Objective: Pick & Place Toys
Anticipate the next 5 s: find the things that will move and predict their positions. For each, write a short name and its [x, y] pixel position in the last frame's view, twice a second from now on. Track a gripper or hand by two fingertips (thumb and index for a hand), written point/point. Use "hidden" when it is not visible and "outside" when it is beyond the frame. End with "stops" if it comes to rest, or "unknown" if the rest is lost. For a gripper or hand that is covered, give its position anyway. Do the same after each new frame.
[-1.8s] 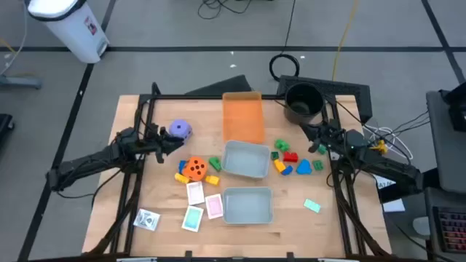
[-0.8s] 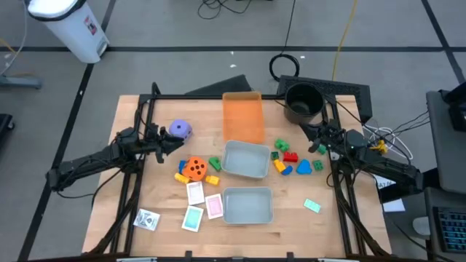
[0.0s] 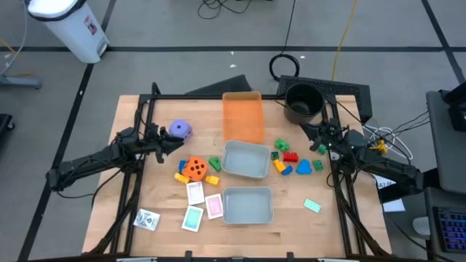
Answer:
robot's left gripper: [185, 140]/[185, 144] [185, 140]/[185, 144] [184, 135]/[184, 138] [169, 115]/[167, 118] [165, 107]/[166, 110] [178, 112]/[181, 116] [177, 108]/[183, 114] [166, 108]/[177, 115] [165, 109]/[175, 116] [168, 116]/[178, 121] [170, 119]/[180, 125]
robot's right gripper: [298, 124]/[298, 124] [302, 116]/[302, 116] [275, 104]/[275, 104] [265, 102]/[265, 102] [259, 98]/[259, 98] [241, 112]/[242, 112] [240, 111]/[240, 111] [240, 111]/[240, 111] [240, 111]/[240, 111] [239, 111]/[239, 111] [238, 117]/[240, 111]

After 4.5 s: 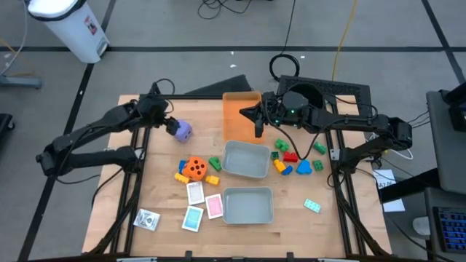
purple die: [181, 130] [181, 130] [181, 130] [181, 130] [181, 130] [181, 130] [182, 131] [183, 131] [184, 132] [185, 135] [186, 141]
robot's left gripper: [168, 116]/[178, 121] [170, 119]/[180, 125] [173, 124]/[182, 129] [170, 121]/[180, 127] [170, 121]/[181, 127] [172, 118]/[185, 126] [173, 121]/[187, 130] [177, 124]/[190, 133] [181, 128]/[193, 137] [179, 133]/[191, 143] [180, 140]/[189, 149]
robot's right gripper: [239, 111]/[239, 111] [238, 117]/[240, 111] [238, 123]/[241, 115] stops

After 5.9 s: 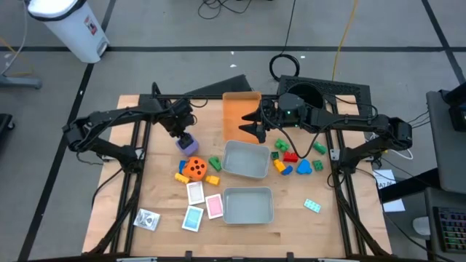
purple die: [187, 145] [187, 145] [190, 136] [207, 114] [225, 99] [232, 97] [233, 100] [233, 102] stops
operator's hand: outside outside outside outside [205, 259]/[208, 250] [207, 256]/[211, 245] [210, 252]/[215, 240] [211, 251]/[217, 239] stops
robot's left gripper: [184, 139]/[188, 145] [183, 140]/[186, 145] [187, 130]/[190, 135] [201, 105]/[204, 111] [224, 89]/[225, 93] [233, 91]/[234, 95] [233, 91]/[234, 95] [233, 95]/[233, 99] stops
robot's right gripper: [239, 127]/[242, 119] [239, 127]/[242, 119] [239, 127]/[242, 119] [239, 127]/[241, 118] [251, 125]/[255, 116] [255, 121]/[260, 113] stops

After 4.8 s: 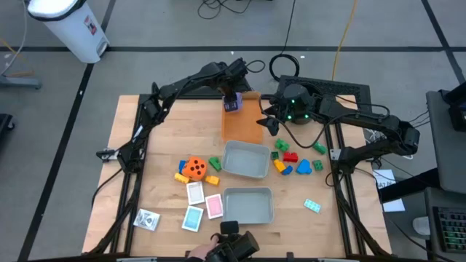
robot's left gripper: [233, 95]/[234, 100] [233, 93]/[235, 102] [233, 91]/[236, 99] [219, 115]/[221, 120] [205, 109]/[208, 115] [202, 108]/[206, 115] [204, 112]/[208, 119] [204, 112]/[208, 119] [206, 114]/[209, 121] [211, 118]/[214, 126] [198, 131]/[201, 138]
robot's right gripper: [256, 121]/[261, 113] [256, 121]/[261, 113] [252, 109]/[258, 102] [245, 117]/[249, 113] [240, 112]/[242, 111] [243, 113]/[243, 113] [240, 111]/[240, 111] [236, 109]/[236, 109] [227, 115]/[227, 115] [241, 100]/[241, 100] [265, 123]/[266, 122]

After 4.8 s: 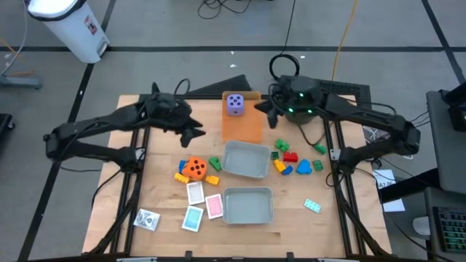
robot's left gripper: [203, 126]/[206, 133] [197, 134]/[200, 141] [198, 133]/[202, 140] [198, 132]/[202, 140] stops
robot's right gripper: [255, 109]/[255, 109] [288, 135]/[288, 134] [314, 138]/[315, 137] [315, 153]/[324, 146] [314, 154]/[325, 143] [315, 151]/[324, 140] [318, 155]/[328, 144] [317, 155]/[325, 146] [319, 152]/[322, 148] [319, 150]/[321, 148] [316, 150]/[319, 148]

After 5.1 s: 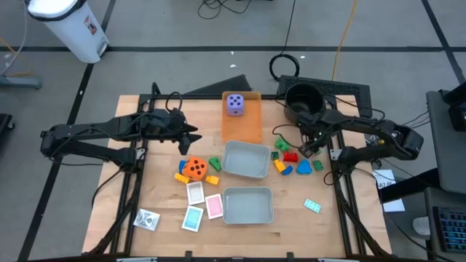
green toy brick: [314, 148] [292, 132] [267, 125] [250, 123] [244, 120] [238, 117] [236, 114] stops
robot's left gripper: [199, 129]/[203, 136] [202, 126]/[206, 133] [212, 131]/[214, 137] [230, 131]/[231, 138] [229, 121]/[233, 131] [230, 114]/[236, 123] stops
robot's right gripper: [315, 151]/[317, 148] [291, 135]/[294, 134] [265, 118]/[266, 117] [247, 124]/[247, 124] [238, 120]/[239, 120] [237, 118]/[238, 118] [237, 116]/[238, 115] [237, 117]/[237, 116] [236, 118]/[237, 117] [236, 118]/[237, 117] [238, 114]/[238, 113]

